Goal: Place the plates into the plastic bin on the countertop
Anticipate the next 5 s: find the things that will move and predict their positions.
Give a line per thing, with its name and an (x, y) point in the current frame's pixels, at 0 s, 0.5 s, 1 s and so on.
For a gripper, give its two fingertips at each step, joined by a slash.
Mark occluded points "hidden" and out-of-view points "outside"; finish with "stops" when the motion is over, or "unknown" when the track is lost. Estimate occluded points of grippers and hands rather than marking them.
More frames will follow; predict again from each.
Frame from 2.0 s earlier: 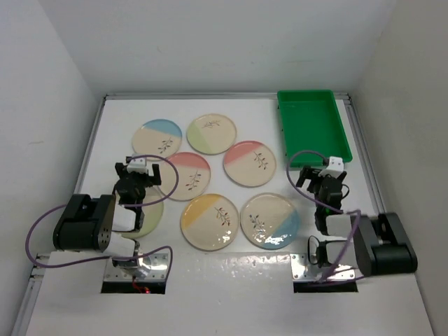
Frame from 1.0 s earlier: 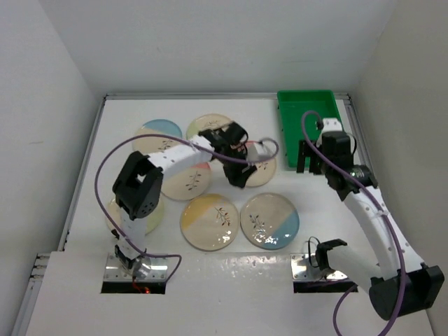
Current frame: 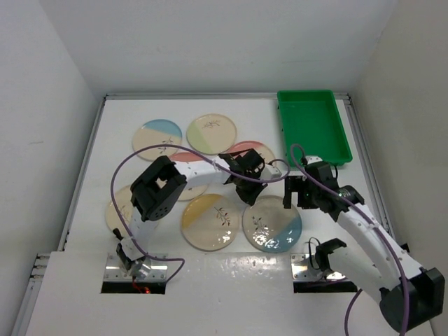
blue and cream plate: (272, 224) (258, 220) (251, 214) (249, 213) (243, 218) (250, 199) (286, 131) (306, 132) (311, 128) (309, 132) (309, 132)
pink and cream plate: (250, 164) (250, 164) (250, 164) (250, 164) (250, 164) (250, 164) (250, 164) (250, 164) (250, 164) (251, 172) (246, 183)
robot's left gripper: (253, 204)/(253, 204) (250, 191)/(250, 191) (245, 185)/(245, 185) (245, 183)/(245, 183) (245, 187)/(245, 187) (240, 146)/(243, 151) (216, 135)/(223, 140) (219, 156)/(226, 161) (224, 160)/(231, 165) (231, 161)/(231, 161) (231, 164)/(231, 164)
robot's right gripper: (285, 202)/(310, 201) (276, 207)/(294, 211) (268, 218)/(276, 220) (262, 212)/(273, 217) (266, 214)/(267, 214) (269, 191)/(270, 191) (306, 138)/(307, 139) (325, 137)/(326, 139) (320, 130)/(325, 140) (312, 130)/(328, 142) (265, 181)/(284, 183)

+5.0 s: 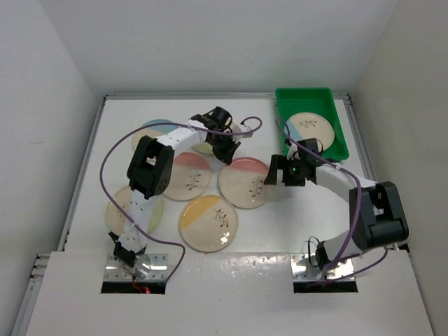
pink and cream plate: (246, 183) (249, 181) (254, 166) (290, 120) (309, 126) (311, 130) stops
green and cream plate: (211, 134) (211, 134) (211, 134) (211, 134) (211, 134) (211, 134) (211, 134) (212, 135) (217, 140) (224, 145) (220, 149)
yellow and cream plate: (208, 223) (207, 224) (200, 226) stops
robot's left gripper: (231, 164)/(231, 164) (237, 161)/(237, 161) (232, 146)/(234, 150) (196, 113)/(203, 117) (192, 120)/(199, 122) (190, 129)/(198, 131) (187, 126)/(195, 128) (191, 127)/(196, 129) (199, 132)/(199, 132) (205, 130)/(205, 130) (206, 131)/(206, 131)
robot's right gripper: (265, 182)/(284, 183) (260, 182)/(266, 184) (268, 175)/(270, 176) (308, 127)/(309, 129) (322, 136)/(323, 139) (319, 140)/(322, 147) (313, 137)/(327, 150) (298, 122)/(318, 129) (251, 148)/(268, 151) (238, 143)/(252, 148) (239, 149)/(241, 150)

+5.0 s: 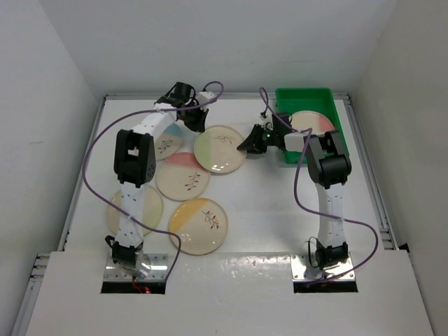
green and cream plate: (220, 149) (229, 136) (301, 126) (311, 127) stops
blue and cream plate: (157, 139) (157, 139) (157, 139) (157, 139) (157, 139) (159, 138) (172, 134) (209, 132) (212, 135) (218, 143) (223, 145)
pink and cream plate: (183, 176) (183, 176) (183, 176) (183, 176) (183, 176) (183, 176) (186, 176) (195, 174) stops
robot's left gripper: (206, 131)/(206, 131) (201, 126)/(208, 131) (157, 109)/(168, 111) (129, 124)/(141, 123) (121, 130)/(134, 129) (130, 141)/(137, 140) (150, 131)/(150, 131) (189, 119)/(189, 119) (192, 121)/(192, 121) (202, 127)/(202, 127) (212, 122)/(212, 122)
robot's right gripper: (239, 149)/(241, 150) (250, 135)/(251, 136) (317, 137)/(318, 138) (324, 142)/(324, 144) (322, 134)/(326, 144) (315, 138)/(327, 150) (263, 124)/(281, 128) (222, 136)/(235, 142) (226, 132)/(236, 140) (235, 127)/(244, 135) (233, 144)/(236, 147)

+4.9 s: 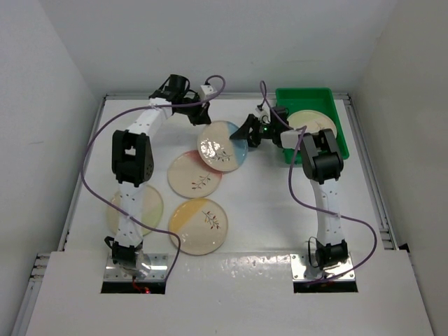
blue and cream plate: (223, 146) (224, 145) (262, 115) (303, 118) (312, 125) stops
pink and cream plate: (195, 174) (195, 174) (195, 174) (195, 174) (195, 174) (195, 174) (196, 175) (199, 175) (201, 172) (208, 157) (278, 134)
robot's left gripper: (212, 122)/(212, 122) (213, 120)/(213, 120) (184, 114)/(191, 120) (177, 141)/(184, 147) (173, 153)/(183, 160) (172, 152)/(181, 160) (174, 156)/(179, 160) (184, 159)/(184, 159) (190, 147)/(190, 147) (189, 144)/(190, 144) (177, 140)/(183, 146)
robot's right gripper: (231, 138)/(237, 143) (239, 146)/(240, 147) (269, 113)/(270, 115) (325, 128)/(326, 130) (322, 135)/(324, 143) (320, 133)/(331, 144) (314, 133)/(331, 142) (238, 152)/(254, 150) (217, 158)/(222, 160) (228, 161)/(229, 161) (294, 115)/(295, 116)

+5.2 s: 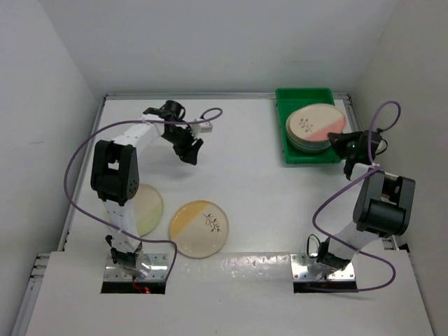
yellow and cream plate: (199, 229) (199, 229) (199, 229) (199, 229) (200, 230) (205, 212) (208, 198) (240, 146) (281, 135) (313, 126) (312, 125)
robot's left gripper: (192, 156)/(196, 163) (199, 173)/(201, 183) (199, 183)/(201, 193) (197, 197)/(198, 206) (199, 205)/(199, 205) (204, 183)/(204, 183) (201, 175)/(201, 175) (156, 145)/(167, 153) (115, 181)/(130, 184) (113, 194)/(127, 196) (116, 195)/(124, 197)
robot's right gripper: (330, 133)/(330, 135) (324, 140)/(327, 147) (320, 139)/(330, 149) (303, 147)/(319, 153) (276, 170)/(294, 173) (224, 198)/(235, 196) (224, 200)/(225, 200) (270, 137)/(271, 138) (326, 138)/(327, 140) (329, 132)/(334, 141) (312, 136)/(325, 143)

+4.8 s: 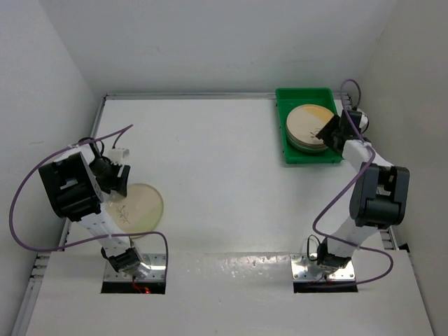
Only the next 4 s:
green and cream plate: (134, 211) (144, 209) (169, 200) (174, 199) (219, 140) (295, 120) (317, 122) (314, 124) (314, 124)
robot's left gripper: (112, 193)/(126, 195) (123, 197)/(123, 197) (160, 175)/(160, 175) (167, 171)/(167, 171) (153, 149)/(162, 155) (147, 147)/(157, 151) (147, 148)/(157, 153) (147, 148)/(157, 153) (155, 150)/(165, 156)
robot's right gripper: (320, 136)/(330, 144) (286, 136)/(301, 139) (206, 185)/(217, 182) (195, 194)/(197, 194) (218, 157)/(220, 158) (321, 127)/(322, 129) (317, 130)/(319, 135) (318, 136)/(330, 149) (314, 166)/(337, 178)

